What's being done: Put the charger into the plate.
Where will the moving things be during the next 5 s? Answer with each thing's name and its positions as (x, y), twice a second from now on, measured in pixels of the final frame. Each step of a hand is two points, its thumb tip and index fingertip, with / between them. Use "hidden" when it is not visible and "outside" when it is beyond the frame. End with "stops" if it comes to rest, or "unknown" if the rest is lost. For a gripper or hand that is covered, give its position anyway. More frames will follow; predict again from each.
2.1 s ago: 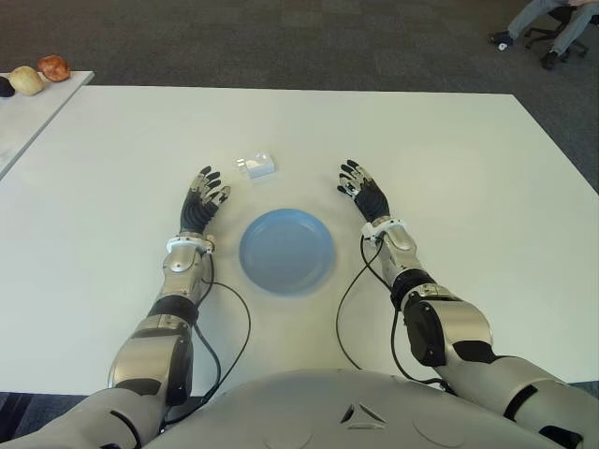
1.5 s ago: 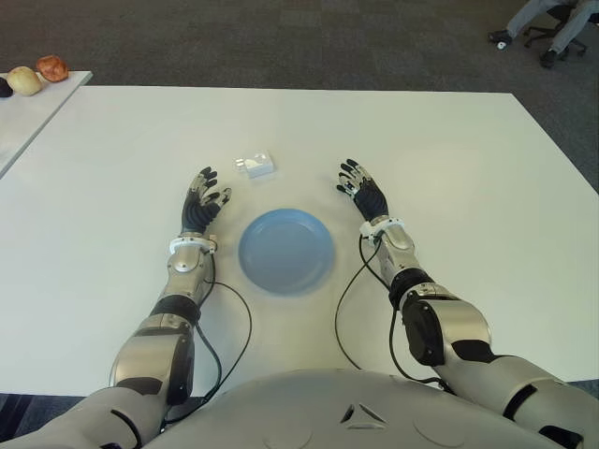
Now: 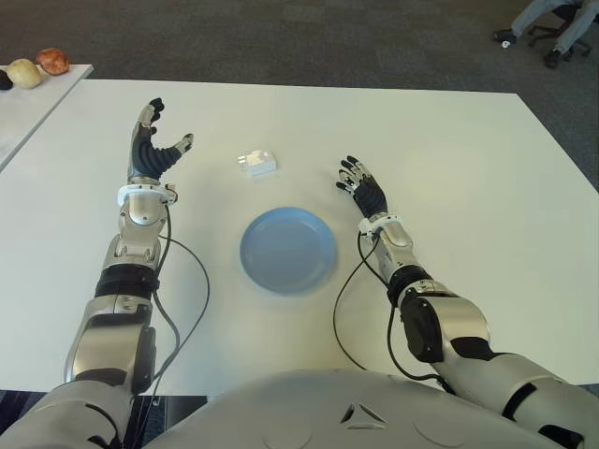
left robot hand: (191, 136)/(158, 100) (214, 147)/(196, 101) (225, 162)/(225, 112) (226, 174)/(239, 128) (235, 179)/(248, 135) (243, 190)/(257, 150) (247, 190)/(261, 159) (249, 190)/(262, 162) (251, 190)/(262, 163) (247, 191)/(260, 165) (231, 196)/(251, 171)

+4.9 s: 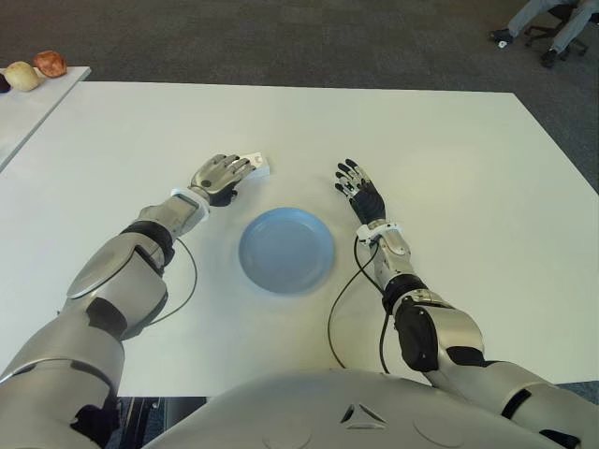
white charger: (253, 166) (240, 178) stops
left robot hand: (236, 194)/(255, 168) (211, 206)/(239, 180) (191, 218)/(226, 183) (185, 224)/(219, 184) (184, 235)/(217, 193) (180, 239)/(212, 193) (196, 213)/(215, 162) (208, 196)/(219, 145) (214, 199)/(224, 149) (225, 206)/(234, 159) (229, 210)/(238, 166)

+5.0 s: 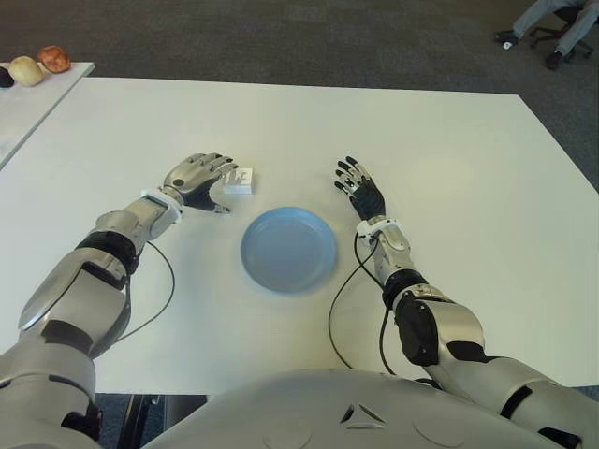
left robot hand: (229, 210)/(238, 166) (233, 208)/(240, 162) (238, 205)/(240, 161) (241, 204)/(240, 162) (243, 202)/(241, 163) (246, 201)/(241, 164) (248, 201)/(242, 165) (249, 201)/(243, 165) (249, 199)/(243, 164) (246, 194)/(241, 165) (242, 202)/(240, 169)

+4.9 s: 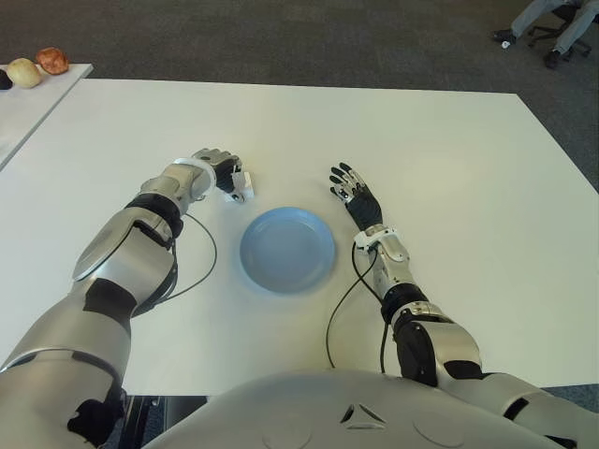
white charger: (237, 186) (236, 187) (235, 187) (235, 186) (236, 174) (240, 140) (253, 139) (270, 160) (288, 193) (292, 210) (292, 218)
left robot hand: (242, 201)/(240, 168) (241, 204)/(241, 169) (239, 205)/(241, 169) (239, 205)/(240, 169) (241, 193)/(239, 157) (247, 164)/(242, 120) (260, 166)/(253, 117) (274, 187)/(270, 139) (288, 217)/(290, 172) (290, 232)/(296, 189) (290, 241)/(298, 198)

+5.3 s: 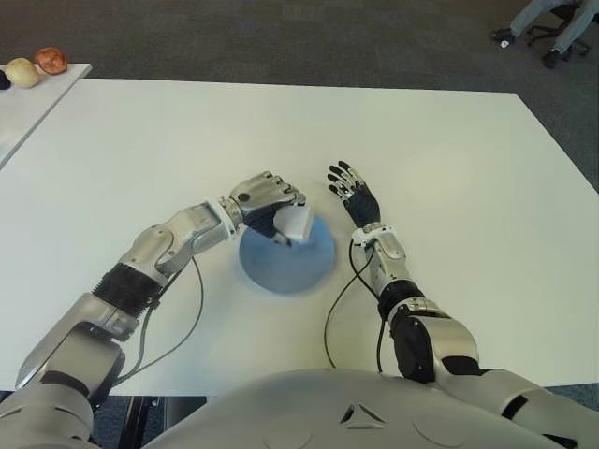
white charger: (293, 223) (282, 251) (278, 264) stops
left robot hand: (289, 245)/(299, 203) (285, 260)/(312, 212) (296, 257)/(317, 206) (296, 247)/(317, 193) (296, 224)/(317, 165) (227, 154)/(204, 90) (186, 124)/(138, 72) (192, 155)/(146, 121) (215, 183)/(178, 154) (236, 198)/(208, 172) (239, 199)/(215, 173)

